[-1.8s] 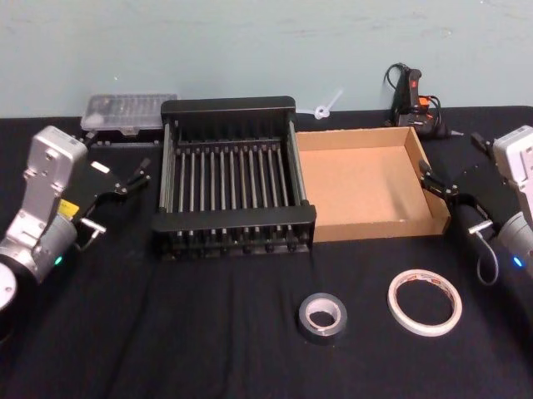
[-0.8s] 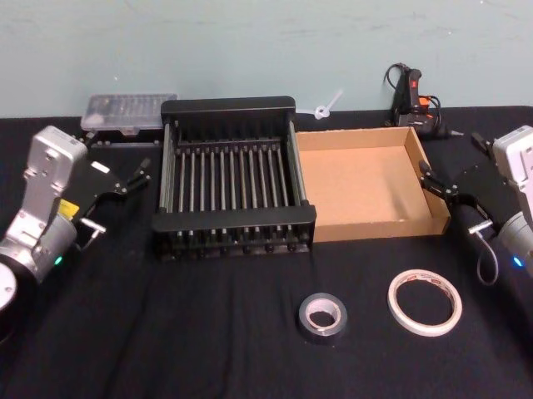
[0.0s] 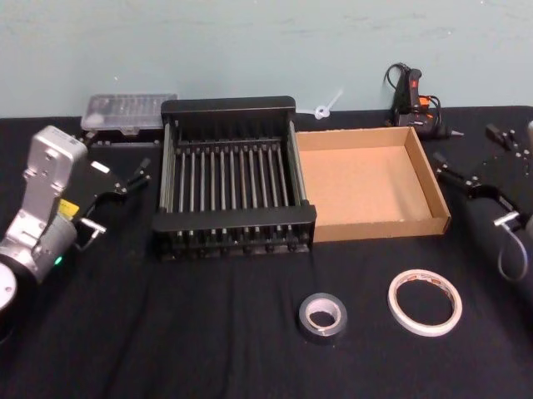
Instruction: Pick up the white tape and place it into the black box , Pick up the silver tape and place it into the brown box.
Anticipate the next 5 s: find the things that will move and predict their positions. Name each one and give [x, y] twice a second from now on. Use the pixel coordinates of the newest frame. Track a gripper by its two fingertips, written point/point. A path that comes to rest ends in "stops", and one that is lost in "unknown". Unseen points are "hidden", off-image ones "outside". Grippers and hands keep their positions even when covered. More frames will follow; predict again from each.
robot's right gripper: [436, 154]/[485, 130] [451, 172]/[500, 151] [442, 225]/[487, 202] [433, 258]/[475, 236] [427, 280]/[467, 257] [423, 284]/[463, 262] [420, 286]/[459, 265] [420, 287]/[459, 266] stops

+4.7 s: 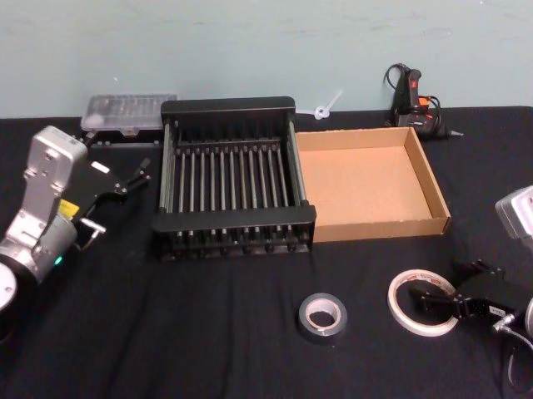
white tape roll: [425, 303] [425, 303] [425, 303] [425, 303] [424, 302] [421, 301] [420, 296] [410, 269] [393, 227] [372, 192] [337, 178]
robot's right gripper: [416, 288]/[455, 266] [416, 289]/[454, 266] [416, 289]/[455, 266] [420, 286]/[449, 268] [431, 280]/[442, 274] [436, 279]/[440, 276] [436, 279]/[440, 276] [439, 248]/[443, 246] [425, 196]/[430, 193] [390, 167]/[395, 164] [355, 157]/[359, 154]

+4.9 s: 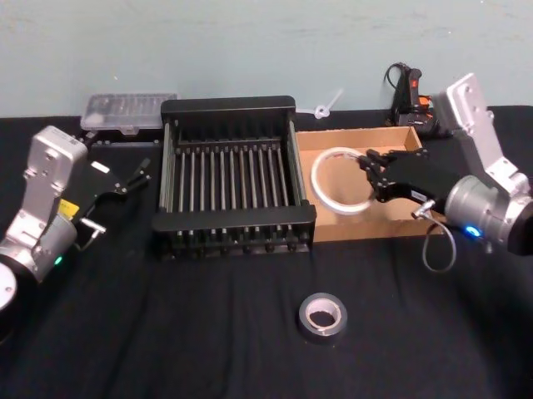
white tape roll: [344, 181] [307, 167] [283, 162] [263, 162] [263, 180] [262, 198] stops
robot's right gripper: [362, 158]/[366, 155] [324, 144]/[328, 141] [290, 139]/[294, 136] [279, 134]/[283, 130] [278, 135]/[285, 129] [268, 141]/[291, 122] [263, 147]/[298, 117] [282, 146]/[319, 116] [318, 192]/[353, 158] [326, 248]/[358, 213] [325, 284]/[354, 248]

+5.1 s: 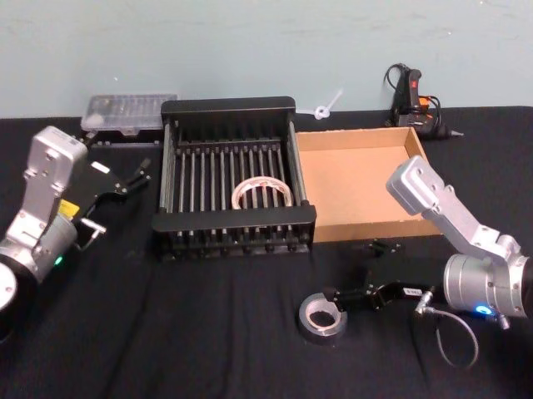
silver tape roll: [322, 318] [322, 318] [322, 318] [322, 318] [323, 319] [323, 319] [324, 318] [328, 314] [332, 307] [346, 271] [360, 235]
robot's right gripper: [324, 289]/[353, 252] [322, 302]/[349, 264] [322, 311]/[348, 272] [319, 315]/[345, 276] [317, 315]/[343, 277] [318, 315]/[343, 277] [321, 309]/[339, 282] [329, 299]/[335, 291] [330, 299]/[335, 292] [333, 290]/[338, 283] [359, 231]/[365, 225]

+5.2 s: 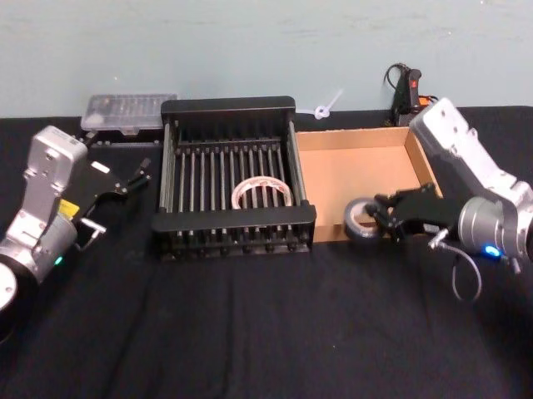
silver tape roll: [366, 220] [375, 187] [375, 174] [373, 184] [371, 193] stops
robot's right gripper: [369, 208]/[375, 202] [382, 168]/[389, 164] [380, 162]/[387, 158] [381, 162]/[388, 158] [371, 168]/[393, 153] [364, 173]/[402, 148] [376, 151]/[418, 129] [406, 138]/[454, 118] [420, 158]/[469, 139] stops

